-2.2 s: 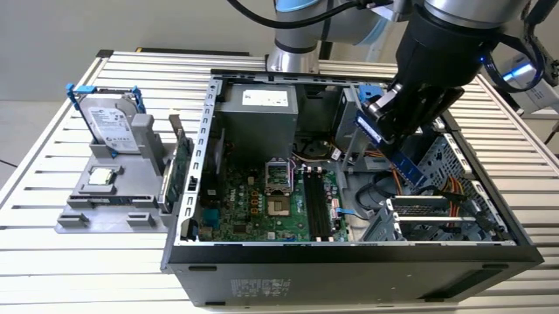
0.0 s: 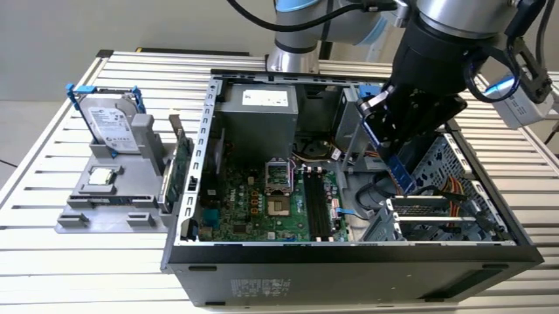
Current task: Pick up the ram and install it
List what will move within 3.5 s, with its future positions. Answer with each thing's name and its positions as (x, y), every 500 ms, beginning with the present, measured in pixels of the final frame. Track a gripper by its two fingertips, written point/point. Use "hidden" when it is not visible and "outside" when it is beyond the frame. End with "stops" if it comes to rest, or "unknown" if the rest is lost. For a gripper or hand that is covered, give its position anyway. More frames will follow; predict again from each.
gripper: (386, 155)/(386, 155) (384, 157)/(384, 157) (383, 159)/(383, 159) (382, 161)/(382, 161) (380, 162)/(380, 162) (378, 162)/(378, 162) stops

